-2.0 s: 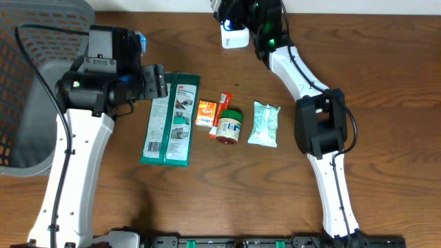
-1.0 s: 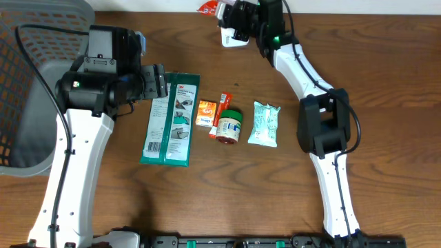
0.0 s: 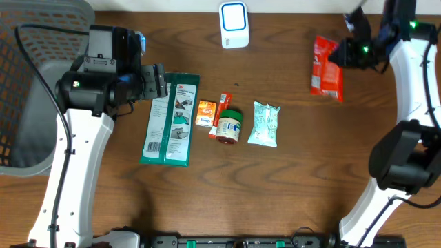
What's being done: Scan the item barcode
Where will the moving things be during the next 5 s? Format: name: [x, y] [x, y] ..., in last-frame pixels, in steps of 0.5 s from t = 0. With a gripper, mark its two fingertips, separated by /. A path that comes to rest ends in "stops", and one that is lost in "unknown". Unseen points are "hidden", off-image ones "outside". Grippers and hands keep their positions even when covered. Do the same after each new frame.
red snack bag: [327, 69] [333, 87] [337, 101] stops
mint green packet: [265, 125] [265, 125] [264, 125] [263, 126] [262, 127] [263, 126] [265, 124] [267, 112] [270, 66] [279, 19] hidden
robot's right gripper: [331, 59]/[331, 59] [351, 86]/[373, 97] [321, 79]/[347, 87] [254, 108]/[278, 105] [254, 114]/[277, 112] [258, 111]/[281, 115] [263, 119]/[271, 121] [268, 106]/[268, 106] [275, 55]/[275, 55] outside outside

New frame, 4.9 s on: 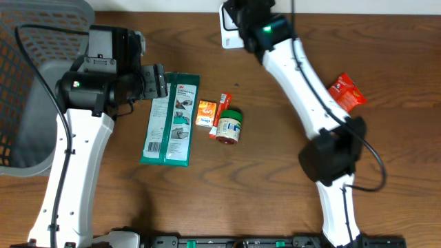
red snack bag: [337, 101] [337, 101] [337, 101] [337, 101] [337, 101] [337, 101] [337, 101] [337, 101] [342, 102] [349, 103] [349, 103]
mint green packet: hidden [240, 3] [221, 13] [231, 7] [239, 9] [239, 10] hidden [282, 72] [284, 87] [283, 87] [286, 90]
robot's right gripper: outside outside [215, 13]/[215, 13] outside [232, 7]/[232, 7] [232, 4]/[232, 4] outside [287, 76]/[287, 76] [320, 100]/[320, 100] [283, 87]/[302, 87] [278, 86]/[292, 83]

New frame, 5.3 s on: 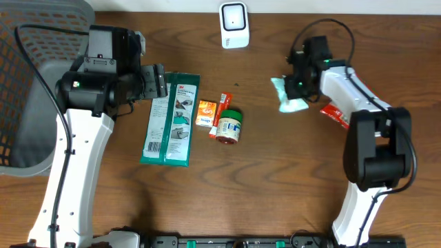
red snack bag: [349, 103] [360, 101] stops
mint green packet: [289, 94] [328, 110] stops
jar with green lid: [229, 127] [229, 127] [229, 127] [229, 127] [229, 127] [229, 127] [229, 127] [236, 130] [243, 131] [246, 129] [249, 129]
robot's right gripper: [290, 91]/[291, 90] [329, 107]/[331, 107] [299, 84]/[328, 83] [211, 114]/[238, 106] [202, 111]/[234, 105] [215, 119]/[245, 121] [221, 114]/[248, 119] [222, 119]/[247, 124] [244, 123]/[270, 127] [246, 110]/[272, 124] [245, 109]/[267, 132]

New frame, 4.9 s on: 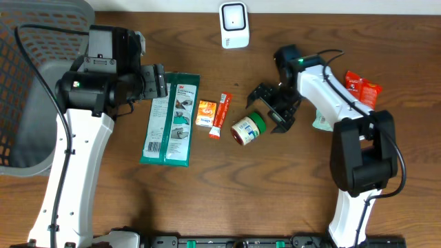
jar with green lid: [249, 128] [250, 130] [248, 129] [246, 128] [246, 128] [247, 128] [247, 128] [246, 125] [246, 118] [254, 123] [258, 125]
robot's right gripper: [248, 108]/[270, 130] [240, 111]/[262, 133] [242, 112]/[263, 129] [241, 114]/[259, 125] [231, 117]/[258, 123] [229, 117]/[254, 119] [231, 119]/[254, 115] [236, 122]/[253, 119] [238, 112]/[256, 108] [246, 117]/[264, 113] [241, 112]/[273, 102]

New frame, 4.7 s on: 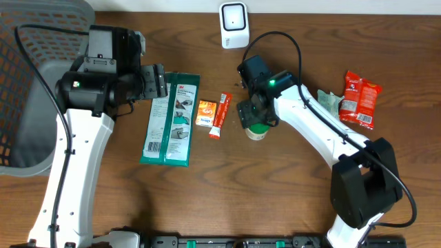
robot's right gripper: [244, 120]/[268, 113] [248, 106]/[282, 98] [246, 126]/[275, 120] [242, 130]/[268, 122] [247, 133]/[266, 127] [241, 92]/[262, 86] [229, 34]/[252, 28] [223, 14]/[242, 9] outside [225, 9]/[243, 4] [263, 16]/[288, 9]

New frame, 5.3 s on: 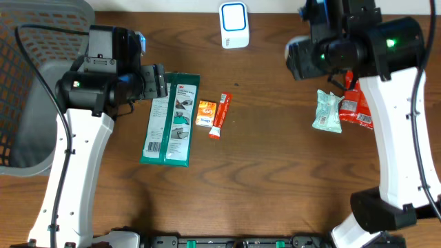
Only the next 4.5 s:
jar with green lid: [300, 52] [298, 92] hidden [306, 114] stops
red stick sachet: [220, 115] [220, 115] [220, 115] [220, 115] [220, 115] [220, 115] [220, 115] [221, 115] [223, 115] [231, 113]
robot's right gripper: [291, 66]/[316, 60] [283, 99]/[303, 96] [289, 119]/[309, 116] [294, 113]/[326, 110] [250, 76]/[271, 72] [224, 103]/[224, 103] [207, 113]/[207, 113] [203, 112]/[219, 108] [218, 116]/[226, 115] [226, 113]/[234, 112]

